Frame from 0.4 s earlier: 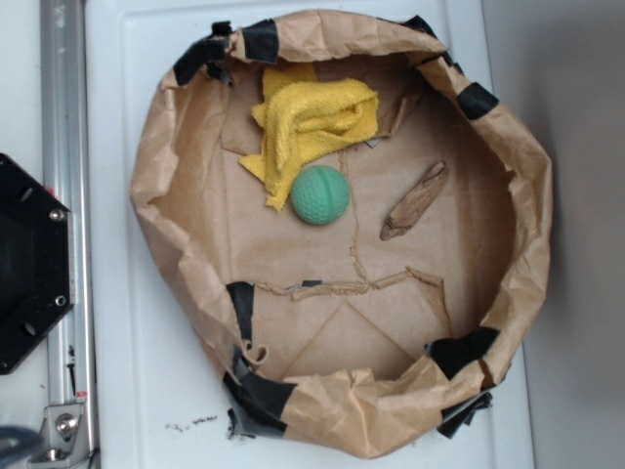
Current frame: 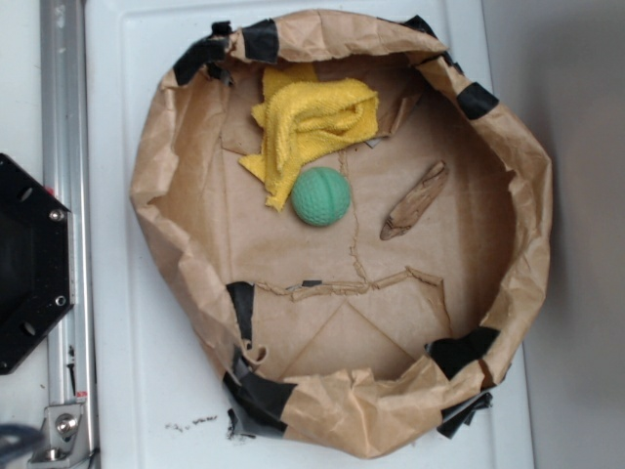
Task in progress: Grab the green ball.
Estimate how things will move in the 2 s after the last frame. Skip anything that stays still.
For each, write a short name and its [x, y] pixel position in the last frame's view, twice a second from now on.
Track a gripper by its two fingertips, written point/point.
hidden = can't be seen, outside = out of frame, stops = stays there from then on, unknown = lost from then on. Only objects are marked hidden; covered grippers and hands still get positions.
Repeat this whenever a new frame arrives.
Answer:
robot's right gripper: outside [258, 146]/[202, 255] [352, 182]/[292, 249] [380, 191]/[333, 238] [407, 209]/[368, 255]

